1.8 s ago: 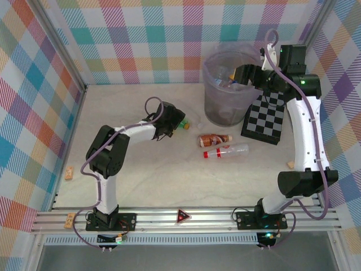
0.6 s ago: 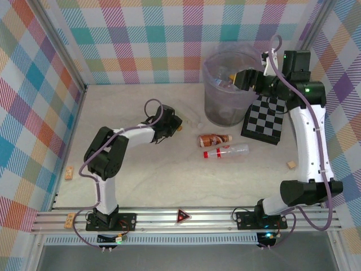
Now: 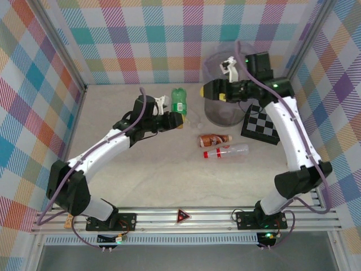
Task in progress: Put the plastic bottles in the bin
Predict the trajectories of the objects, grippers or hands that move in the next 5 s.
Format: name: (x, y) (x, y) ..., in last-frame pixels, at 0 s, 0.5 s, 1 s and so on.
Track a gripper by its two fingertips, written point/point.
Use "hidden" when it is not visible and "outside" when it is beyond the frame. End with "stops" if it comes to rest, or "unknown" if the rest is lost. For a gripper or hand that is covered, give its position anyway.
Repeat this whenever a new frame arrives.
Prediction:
green plastic bottle: (179, 106) (181, 103) (183, 100) (186, 97) (232, 65) (243, 63) (237, 66) (236, 76) (235, 81) stops
robot's left gripper: (179, 121)/(184, 120) (178, 127)/(182, 126) (181, 124)/(185, 123) (177, 126)/(188, 122) (164, 134)/(177, 126) (159, 141)/(173, 132) (159, 141)/(173, 132) (161, 140)/(174, 131) stops
robot's right gripper: (201, 94)/(212, 95) (178, 104)/(190, 107) (174, 110)/(182, 113) (179, 97)/(187, 99) (223, 66)/(234, 67) (236, 65)/(246, 65) (230, 70)/(239, 70) (224, 68)/(240, 70) (225, 62)/(244, 63) (233, 54)/(254, 57) (240, 97)/(259, 106)

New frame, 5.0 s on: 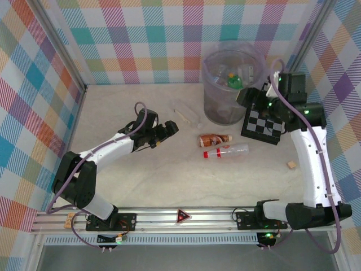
clear bottle with red cap: (227, 151) (227, 151) (227, 151) (227, 154) (229, 150) (234, 109) (236, 74) (230, 66) (227, 66) (226, 67) (225, 70)
robot's left gripper: (162, 139)/(176, 130) (159, 142)/(173, 133) (158, 142)/(172, 133) (158, 143)/(172, 133) (158, 143)/(172, 134) (158, 144)/(172, 135) (155, 141)/(170, 132) (151, 145)/(166, 136) stops
robot's right gripper: (240, 98)/(259, 107) (230, 137)/(246, 151) (227, 144)/(237, 160) (226, 150)/(233, 163) (229, 149)/(234, 157) (235, 104)/(243, 112) (240, 58)/(246, 66) (235, 55)/(241, 63) (228, 55)/(240, 68) (233, 47)/(242, 56) (225, 53)/(231, 59)

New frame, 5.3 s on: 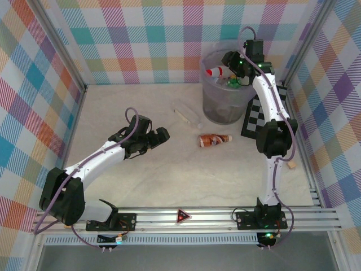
brown labelled bottle: (214, 140) (214, 140) (214, 140) (214, 140) (214, 140) (214, 139) (215, 138) (226, 129) (232, 108) (233, 85) (234, 66)
robot's right gripper: (223, 60)/(230, 66) (225, 43)/(235, 51) (233, 83)/(245, 92) (221, 128)/(233, 139) (212, 131)/(223, 147) (207, 134)/(216, 149) (207, 137)/(212, 146) (217, 133)/(224, 142) (230, 97)/(241, 102) (226, 67)/(236, 72) (227, 69)/(241, 77)

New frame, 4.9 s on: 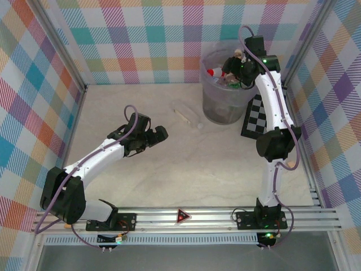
clear bottle with white cap: (187, 114) (187, 114) (187, 114) (187, 114) (187, 114) (187, 114) (187, 114) (187, 115) (187, 98) (188, 82) (194, 65)
robot's left gripper: (147, 144)/(163, 135) (147, 144)/(163, 135) (147, 144)/(163, 135) (146, 144)/(163, 135) (139, 141)/(155, 131) (127, 143)/(143, 132) (129, 144)/(144, 132) stops
robot's right gripper: (226, 70)/(239, 78) (238, 59)/(248, 63) (234, 63)/(243, 67) (234, 56)/(246, 61) (190, 87)/(204, 82) (178, 111)/(191, 102) (174, 113)/(188, 102) (174, 117)/(185, 109) (175, 116)/(184, 110) (171, 93)/(181, 87) (196, 53)/(208, 54)

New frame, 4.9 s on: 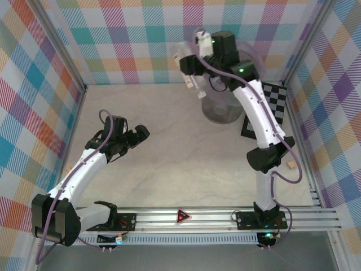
clear bottle with white cap: (188, 68) (218, 52) (216, 47) (216, 46) (217, 50) (218, 51) (222, 54) (225, 55) (225, 55) (225, 57) (225, 59)
robot's right gripper: (182, 63)/(194, 60) (215, 43)/(224, 47) (212, 26)/(225, 25) (210, 52)/(222, 50) (219, 34)/(239, 30) (206, 29)/(225, 23) (213, 43)/(230, 39) (231, 50)/(244, 51) (225, 40)/(241, 42) (227, 45)/(240, 47) (231, 56)/(243, 58)

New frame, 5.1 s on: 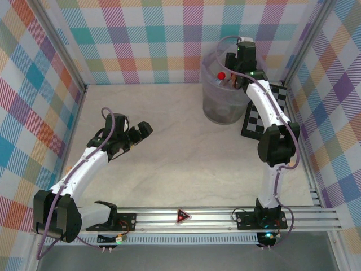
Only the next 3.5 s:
robot's left gripper: (135, 141)/(149, 130) (134, 137)/(149, 127) (108, 131)/(129, 123) (93, 148)/(114, 140) (98, 142)/(118, 136) (102, 137)/(122, 132) (104, 137)/(124, 132) (110, 135)/(129, 131)
robot's right gripper: (230, 56)/(242, 57) (227, 47)/(247, 47) (232, 97)/(254, 93) (230, 135)/(250, 132) (233, 134)/(252, 133) (237, 128)/(256, 128) (238, 132)/(257, 131) (239, 130)/(257, 131)

